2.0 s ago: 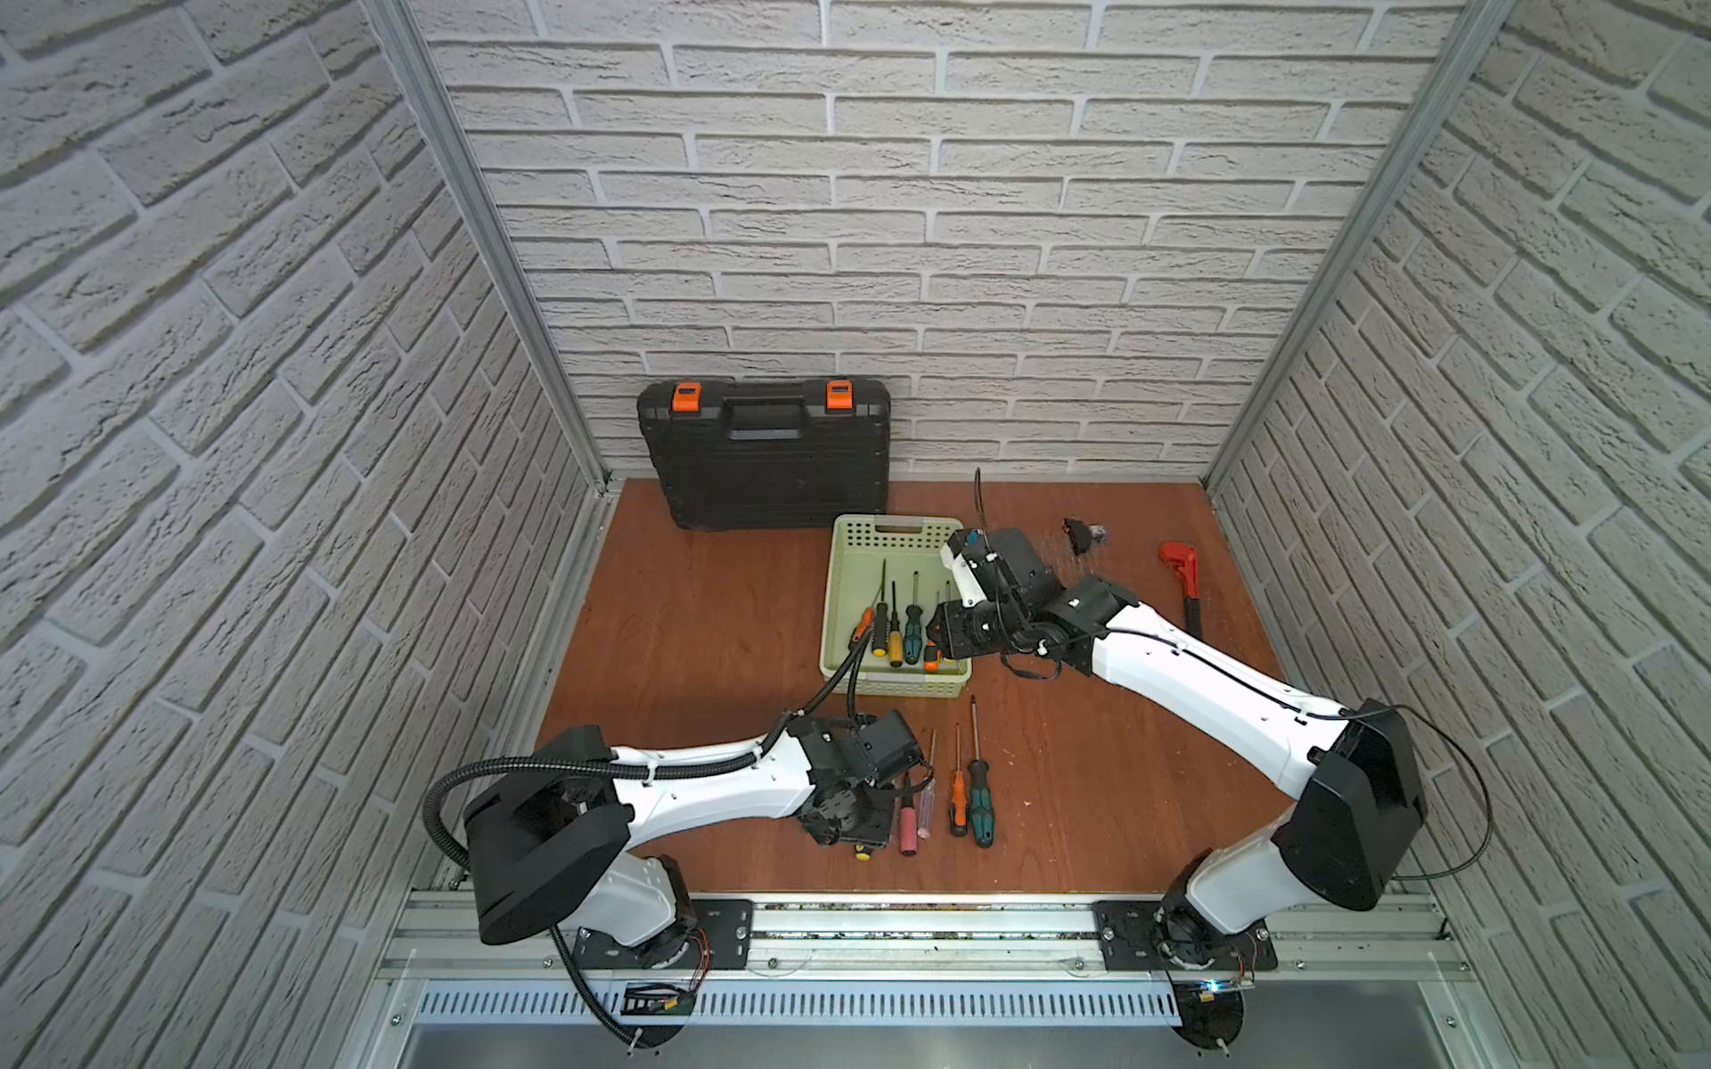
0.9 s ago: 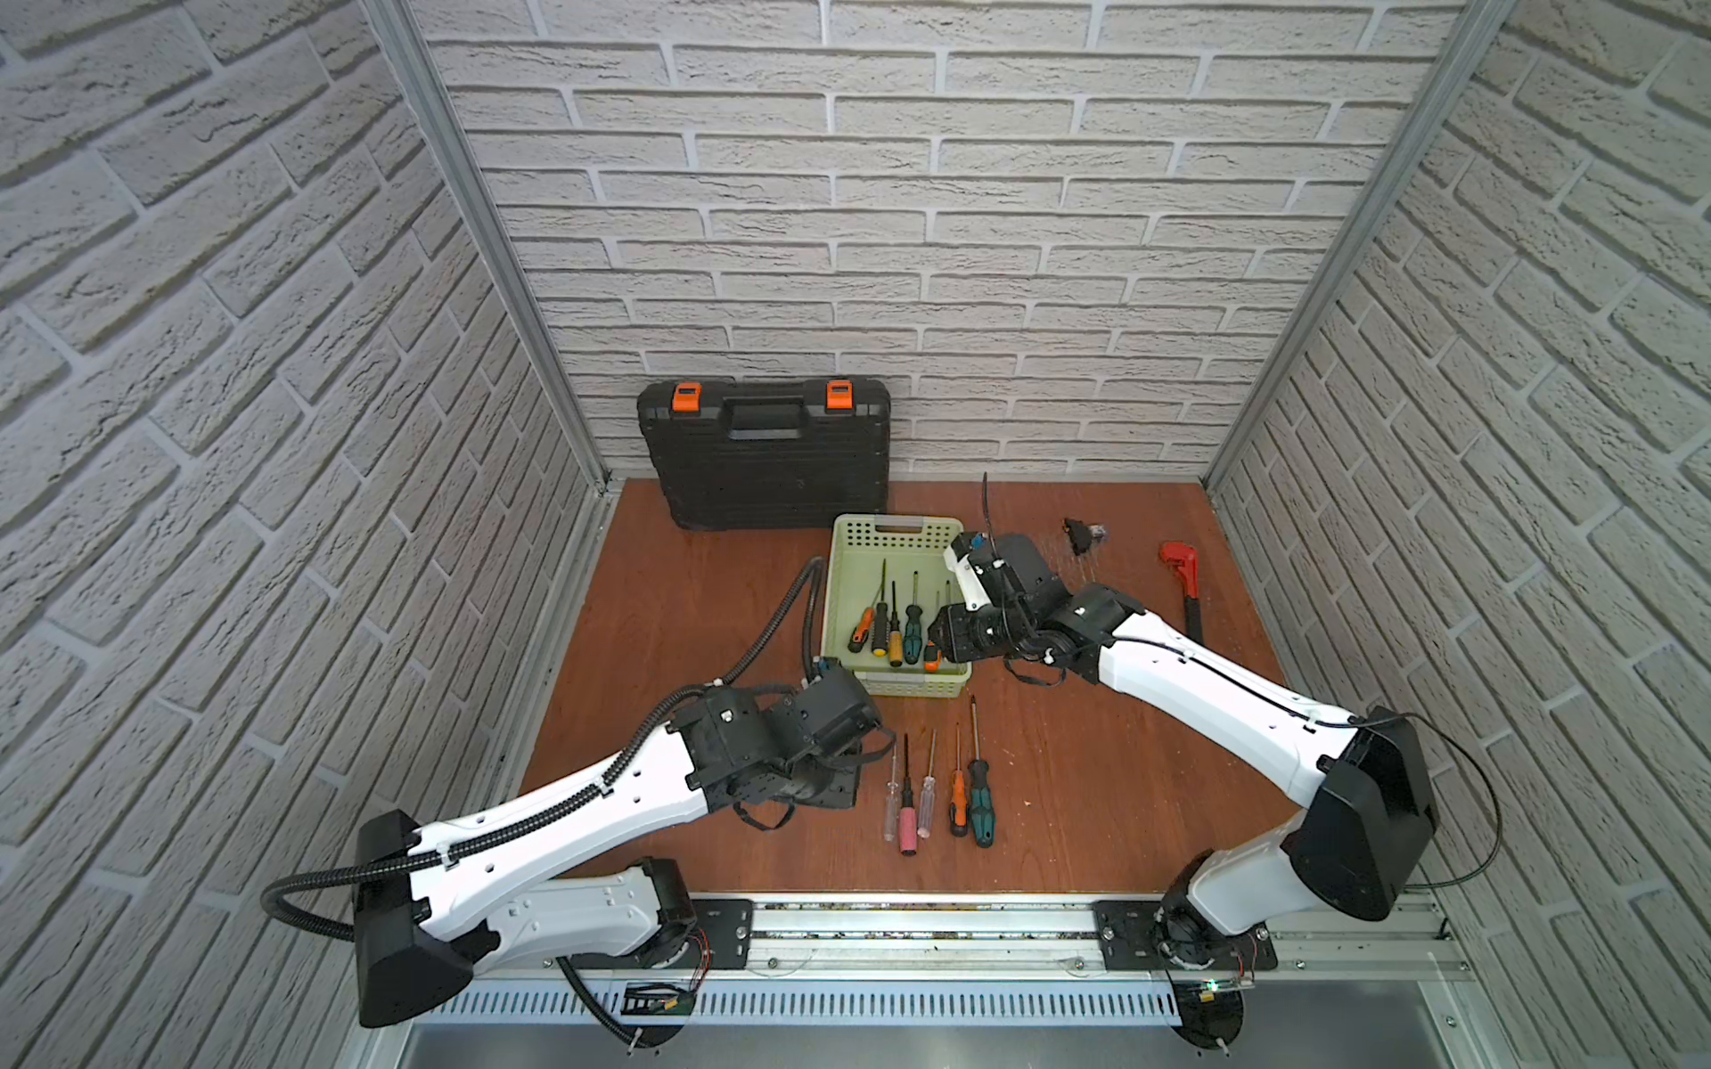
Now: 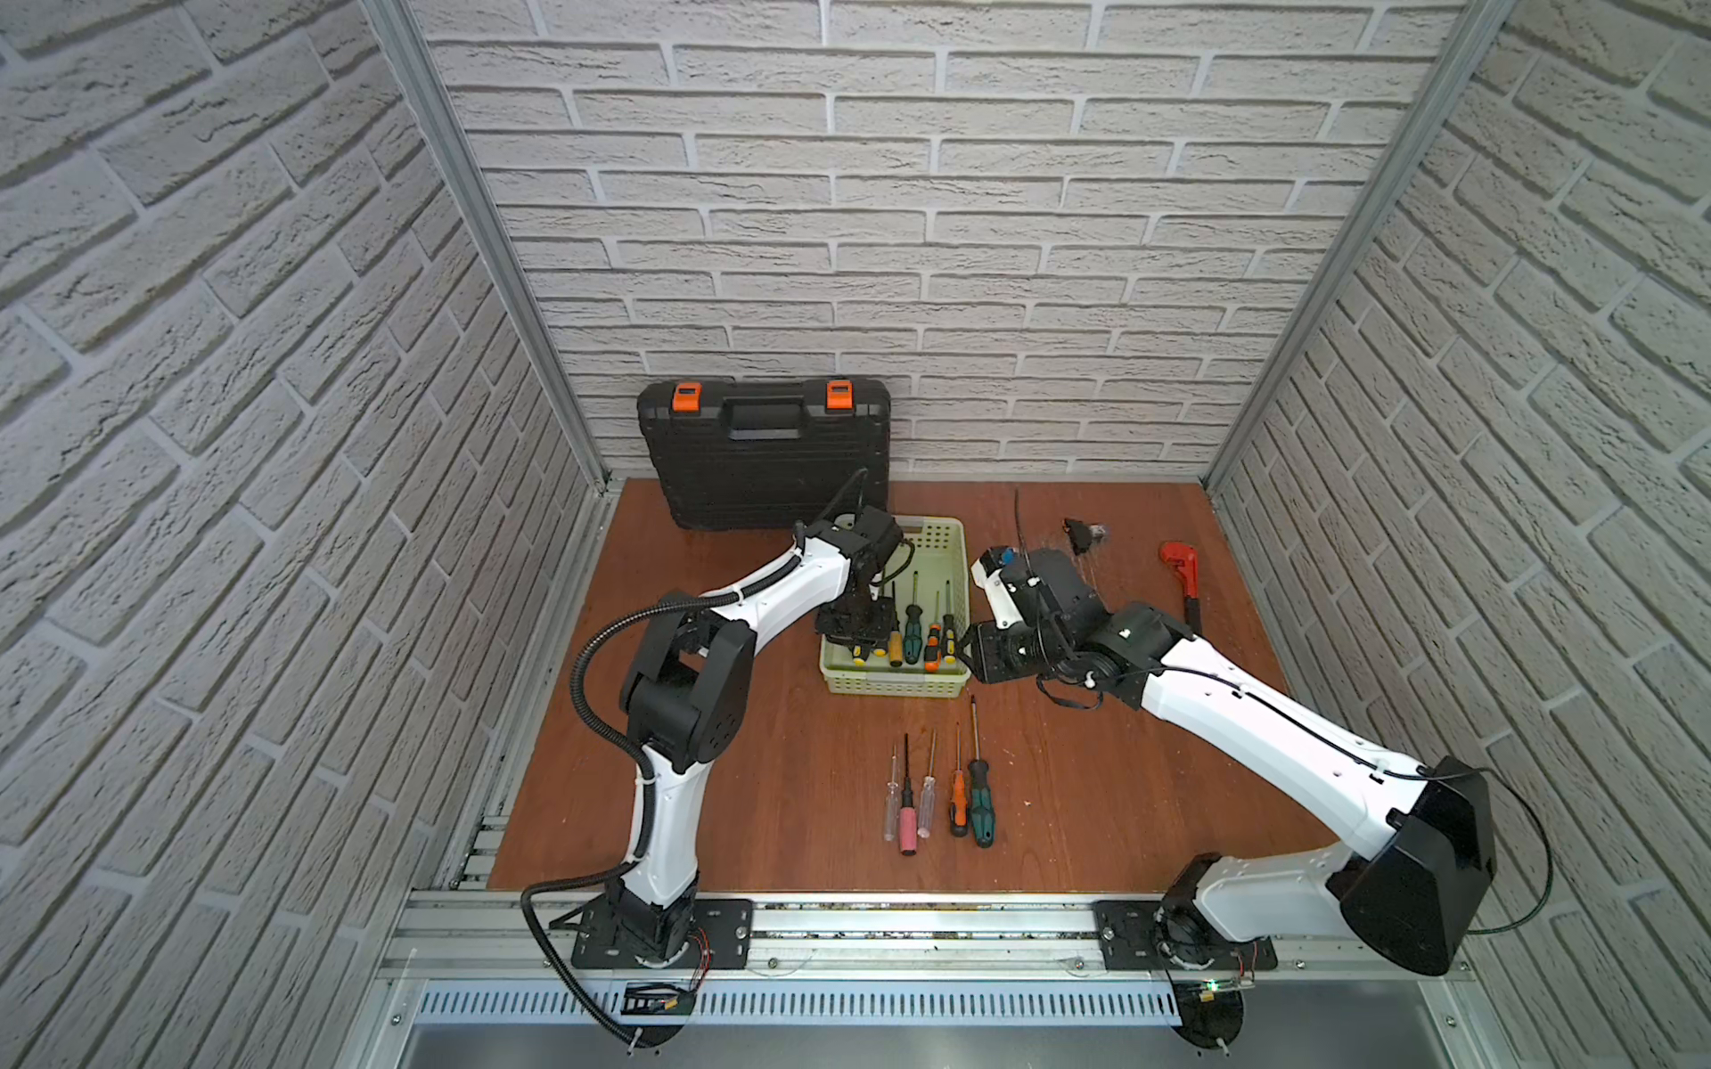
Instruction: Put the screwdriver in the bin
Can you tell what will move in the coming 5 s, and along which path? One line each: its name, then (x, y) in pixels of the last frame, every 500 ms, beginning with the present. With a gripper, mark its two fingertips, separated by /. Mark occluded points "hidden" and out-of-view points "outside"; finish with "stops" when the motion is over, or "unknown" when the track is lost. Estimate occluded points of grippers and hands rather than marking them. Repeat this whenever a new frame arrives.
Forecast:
green and black screwdriver: (979, 780) (979, 780) (979, 780) (979, 780) (979, 780) (985, 784) (989, 786) (981, 733) (967, 644) (930, 621) (922, 623)
robot's left gripper: (859, 645)/(873, 646) (860, 642)/(877, 644) (845, 618)/(872, 620) (807, 670)/(839, 672) (792, 683)/(825, 684) (787, 680)/(821, 680) (785, 682)/(819, 683) (783, 646)/(817, 647) (797, 648)/(831, 648) (771, 657)/(808, 655) (761, 667)/(797, 665)
robot's right gripper: (957, 651)/(978, 647) (955, 661)/(977, 657) (962, 683)/(983, 680) (977, 771)/(1001, 768) (967, 796)/(997, 792) (972, 801)/(999, 798) (981, 800)/(998, 798) (1024, 794)/(1043, 794) (995, 651)/(1014, 651) (905, 633)/(921, 633) (904, 630)/(919, 629)

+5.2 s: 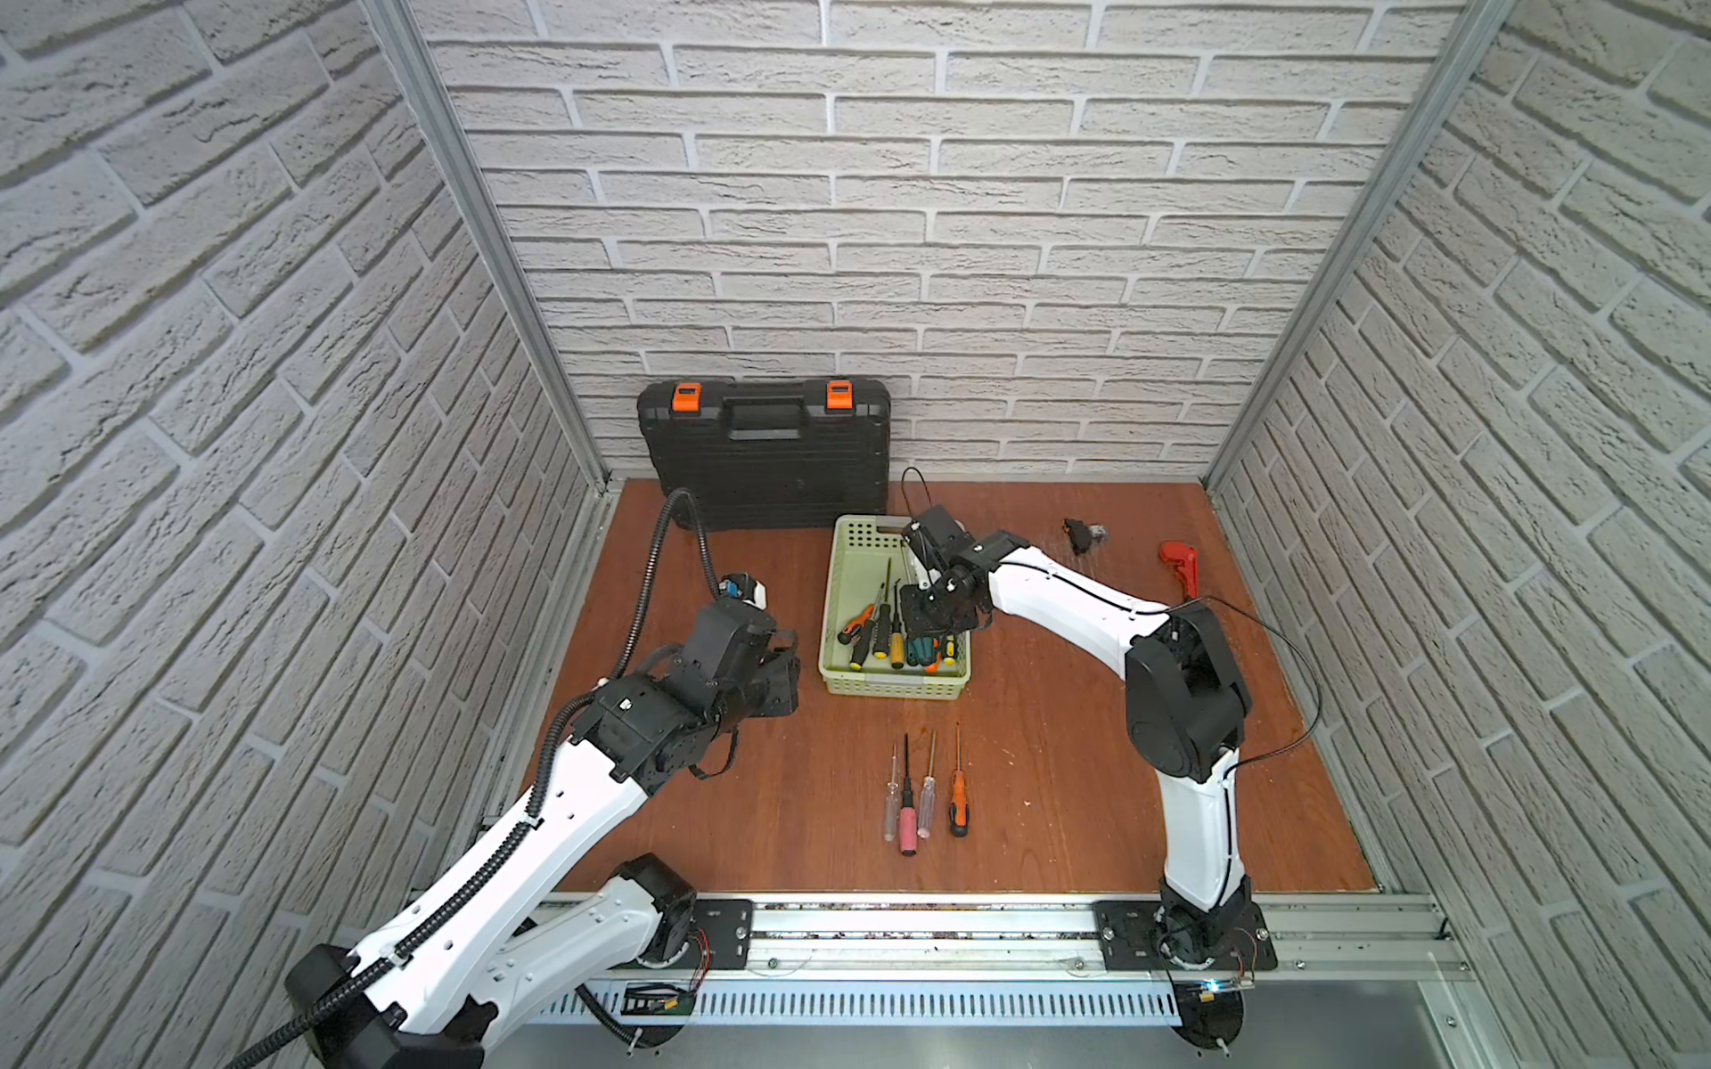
small clear-handled screwdriver: (890, 796) (890, 796) (890, 796) (890, 796) (890, 796) (890, 796) (889, 796) (885, 796) (878, 796) (857, 742) (848, 631)
robot's left gripper: (761, 668)/(798, 665) (759, 667)/(796, 664) (755, 664)/(793, 661) (778, 682)/(813, 681) (843, 778)/(870, 783) (867, 802)/(892, 807) (874, 802)/(897, 806) (874, 802)/(893, 806) (875, 806)/(883, 808) (849, 785)/(857, 786) (871, 623)/(879, 623)
robot's right gripper: (908, 627)/(924, 626) (912, 636)/(928, 635) (913, 634)/(932, 634) (904, 600)/(929, 599) (910, 630)/(933, 625) (933, 651)/(957, 647) (935, 651)/(958, 647) (941, 653)/(964, 649) (944, 651)/(967, 647) (943, 625)/(966, 619) (942, 629)/(965, 623)

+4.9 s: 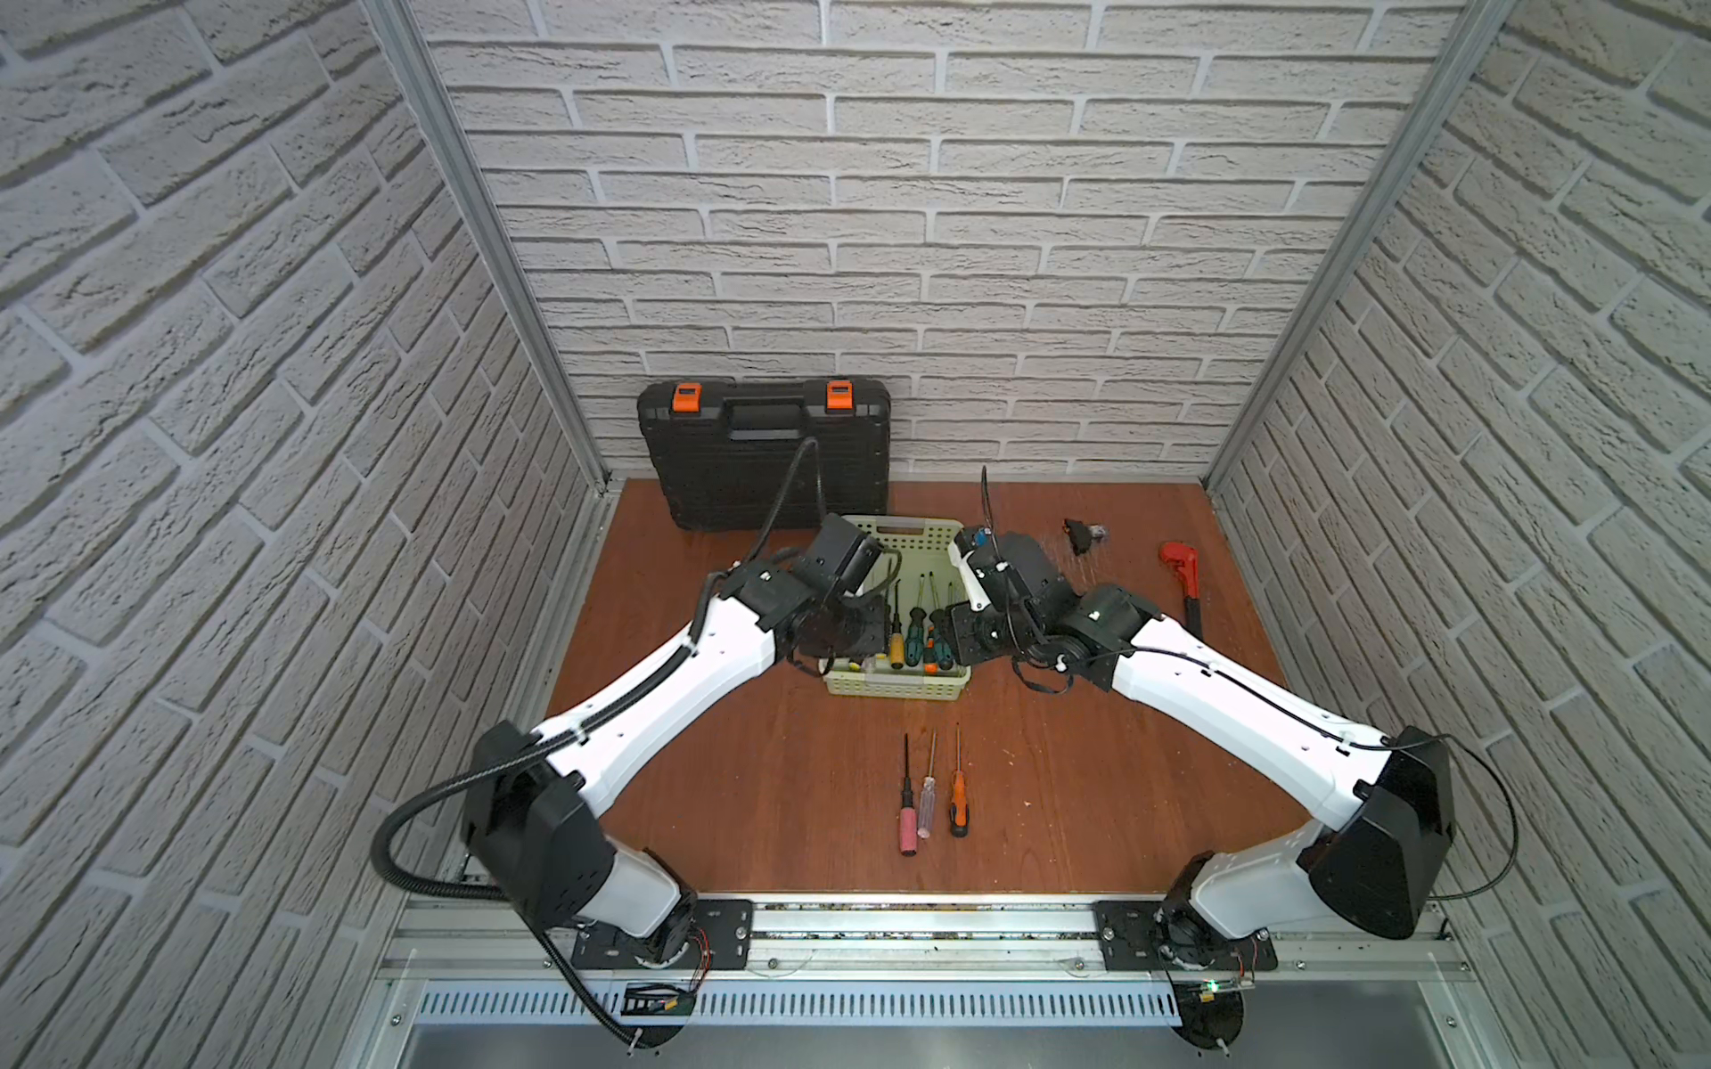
orange-handled screwdriver: (957, 786) (957, 786) (957, 786) (957, 786) (957, 786) (957, 786) (957, 786) (961, 790) (993, 781) (980, 691) (900, 614)
robot's left gripper: (869, 637)/(876, 637) (864, 629)/(871, 630) (857, 645)/(866, 647) (855, 618)/(877, 621) (836, 636)/(868, 639) (821, 697)/(855, 701) (815, 690)/(850, 693) (817, 685)/(851, 688) (825, 649)/(859, 653) (820, 648)/(854, 651) (793, 677)/(828, 675)
robot's right gripper: (940, 628)/(963, 622) (952, 638)/(974, 631) (954, 655)/(977, 649) (956, 660)/(980, 653) (955, 711)/(980, 704) (939, 789)/(971, 782) (945, 805)/(967, 801) (947, 803)/(961, 800) (998, 813)/(1011, 810) (975, 690)/(987, 689) (887, 625)/(897, 625)

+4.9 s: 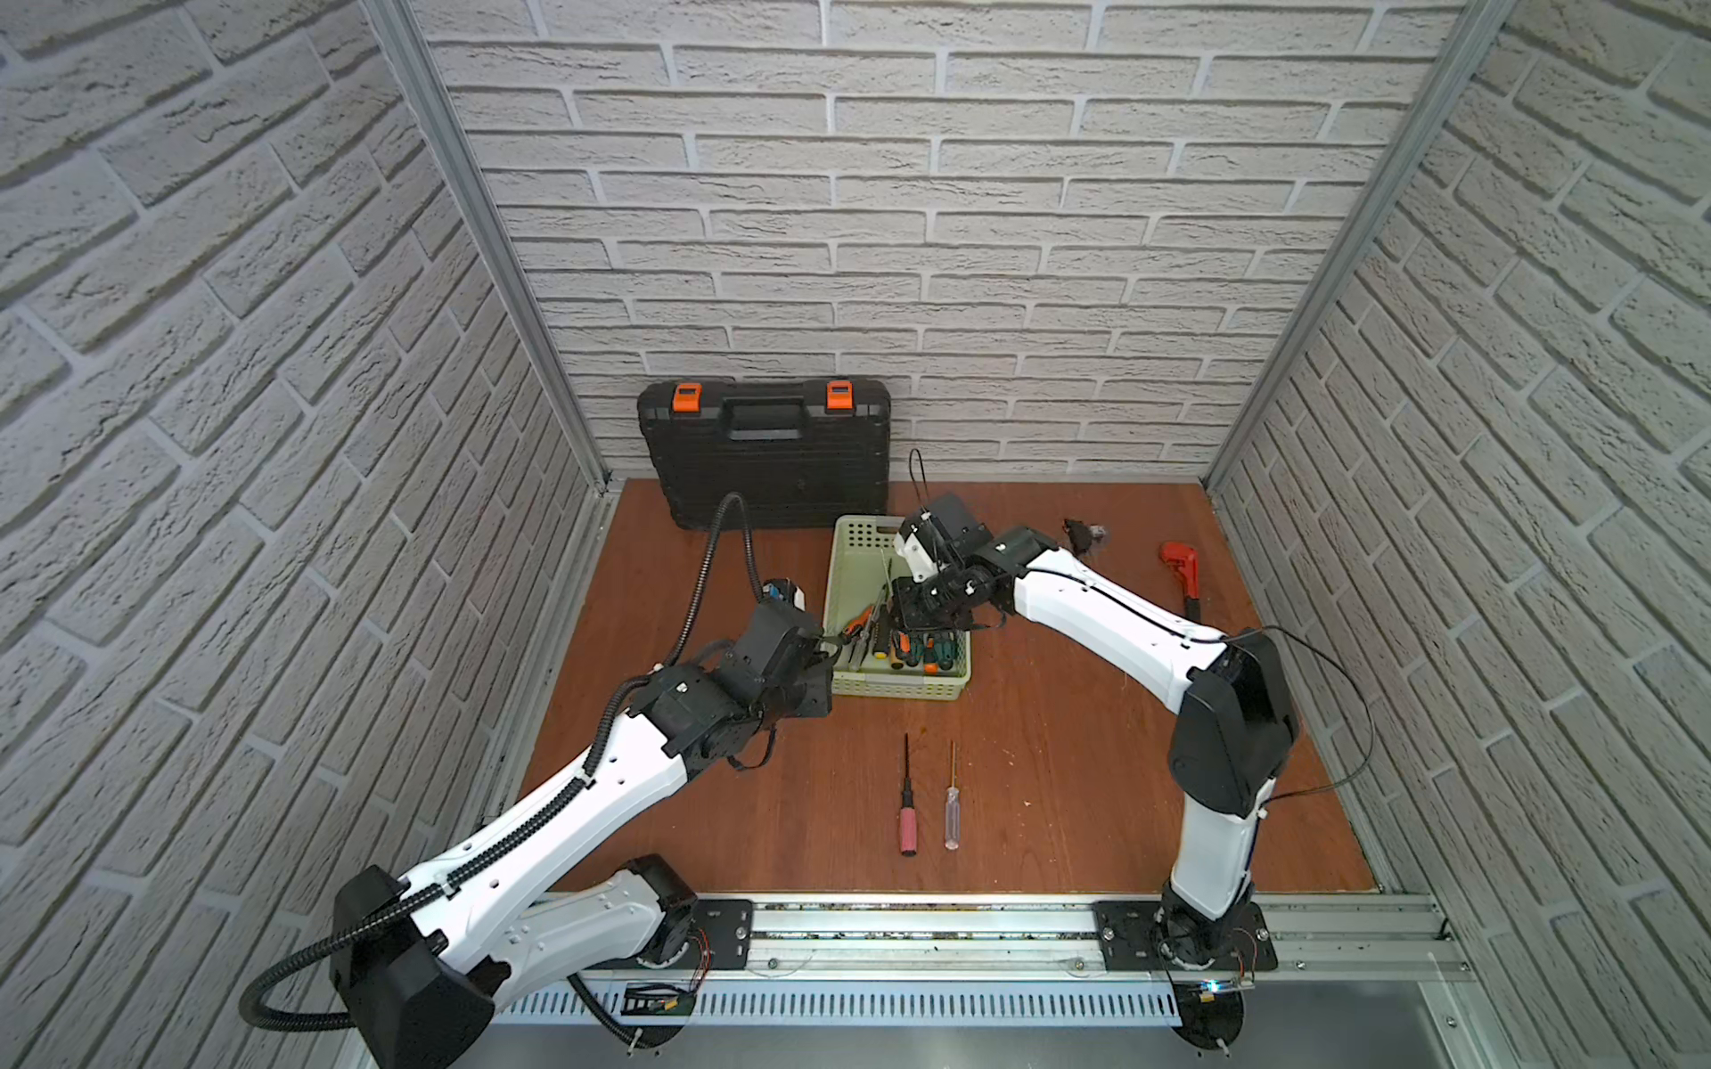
pink-handled screwdriver: (906, 799) (906, 799) (906, 799) (906, 799) (906, 799) (906, 799) (906, 799) (904, 799) hidden hidden (920, 625)
robot's left gripper: (796, 673)/(831, 672) (790, 676)/(825, 674) (790, 676)/(825, 674) (795, 691)/(832, 690) (852, 772)/(888, 776) (880, 828)/(919, 834) (893, 830)/(922, 835) (887, 822)/(903, 825) (861, 704)/(876, 705) (915, 633)/(928, 634) (924, 655)/(936, 656)
robot's right gripper: (892, 621)/(903, 620) (886, 637)/(897, 637) (889, 637)/(899, 638) (888, 629)/(908, 629) (918, 619)/(938, 615) (938, 655)/(958, 652) (943, 651)/(964, 648) (945, 655)/(965, 652) (946, 645)/(967, 642) (958, 647)/(979, 644) (985, 652)/(1007, 649)

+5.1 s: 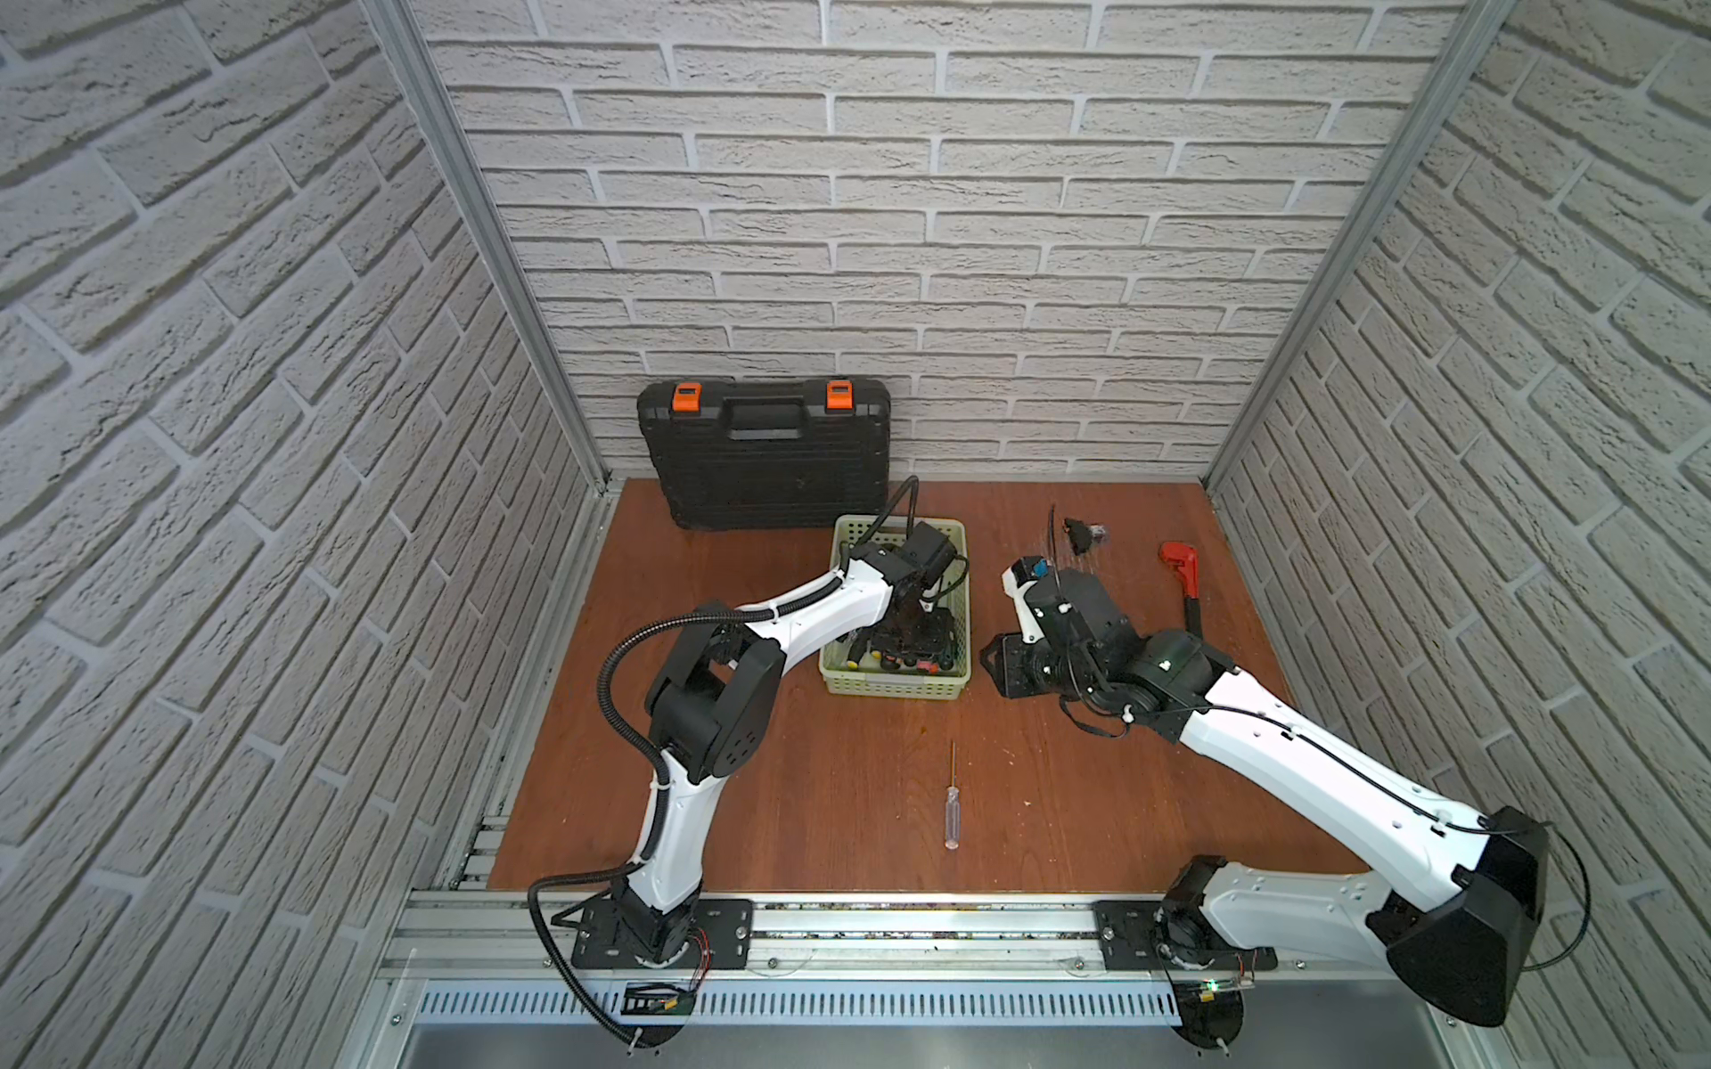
long clear-handled screwdriver: (952, 802) (952, 802) (952, 802) (952, 802) (952, 802) (952, 802) (950, 761) (947, 714) (944, 666) (916, 625) (909, 627)
robot's left gripper: (924, 655)/(937, 656) (917, 657)/(939, 658) (905, 628)/(932, 631) (836, 668)/(867, 670) (793, 667)/(827, 667) (783, 667)/(817, 667) (782, 669)/(817, 668) (775, 653)/(809, 652) (766, 637)/(802, 633) (733, 643)/(770, 637) (728, 645)/(766, 637)
robot's right gripper: (981, 658)/(1003, 655) (977, 662)/(999, 659) (972, 671)/(994, 668) (962, 762)/(1001, 753) (931, 810)/(966, 803) (941, 819)/(964, 815) (948, 818)/(959, 816) (984, 824)/(995, 820) (945, 703)/(955, 700) (904, 628)/(914, 628) (899, 648)/(908, 649)

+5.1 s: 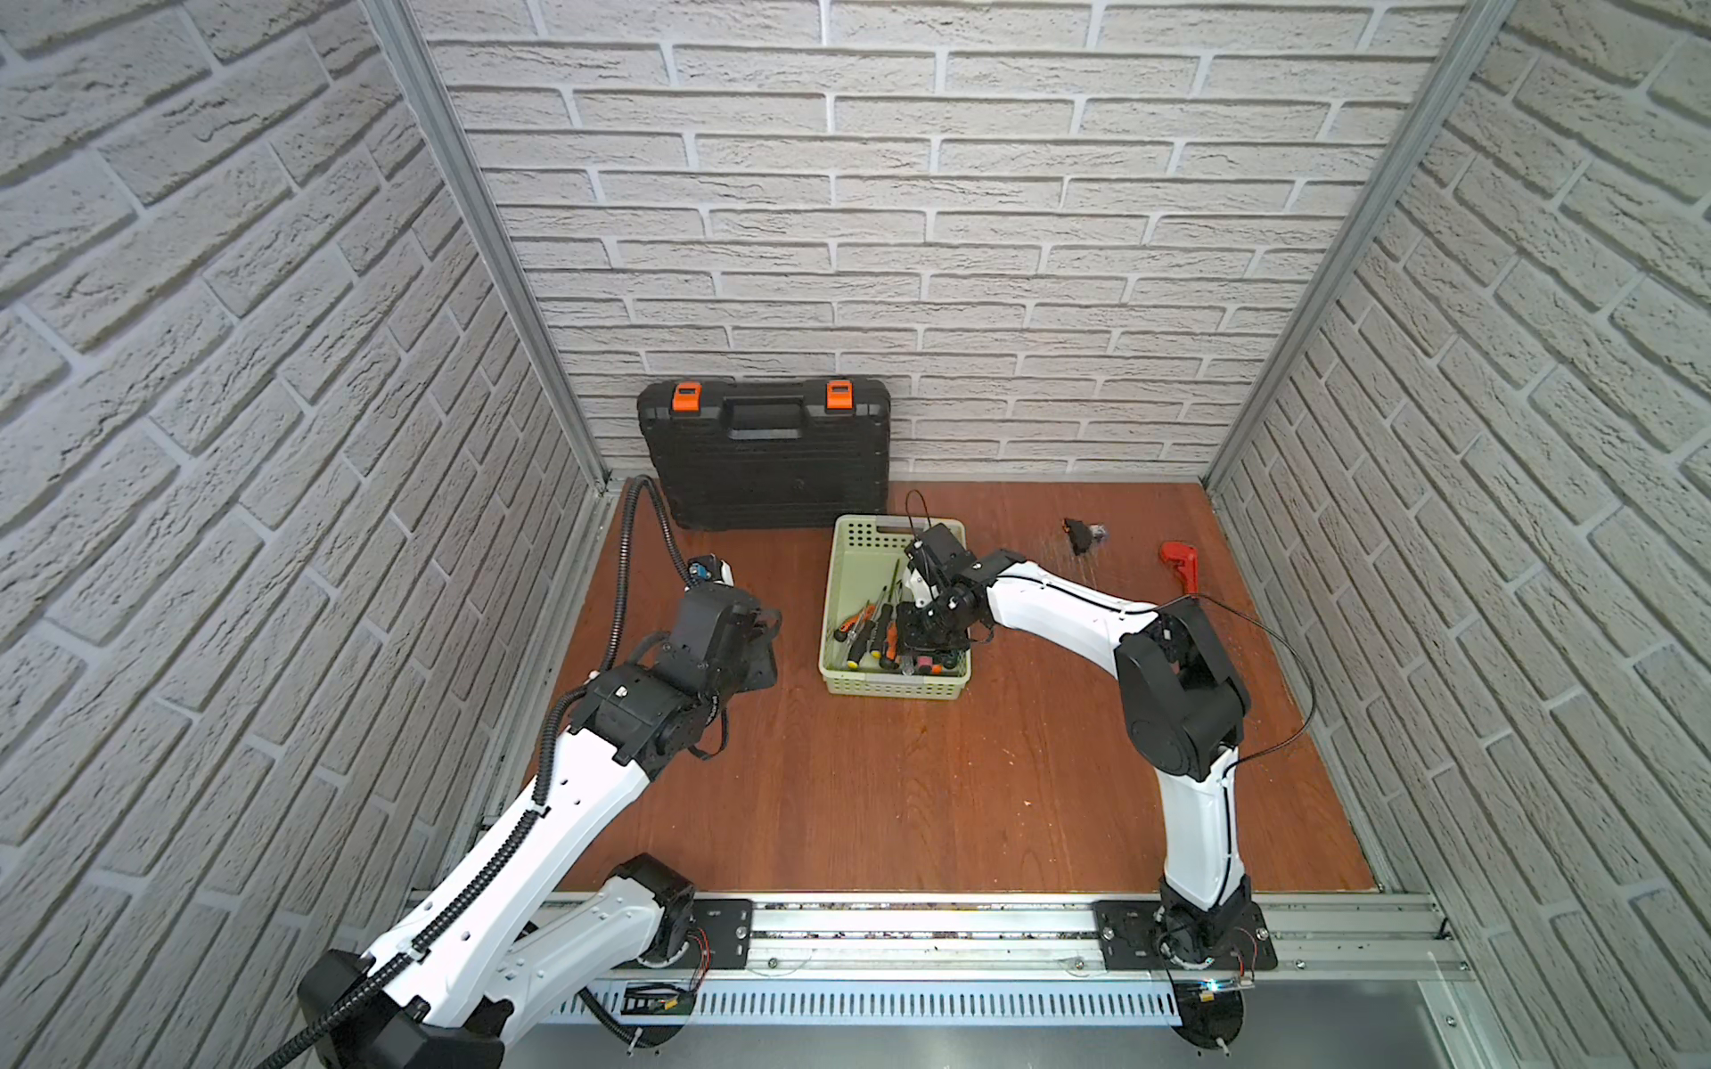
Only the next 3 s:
robot's left gripper: (728, 645)/(767, 638) (727, 639)/(780, 630) (675, 620)/(747, 605) (628, 651)/(694, 638) (637, 634)/(700, 626) stops
robot's right gripper: (898, 650)/(907, 651) (892, 645)/(909, 645) (941, 563)/(974, 555) (1057, 605)/(1125, 590) (1076, 634)/(1139, 630) (1066, 624)/(1128, 619) (1066, 624)/(1127, 619)

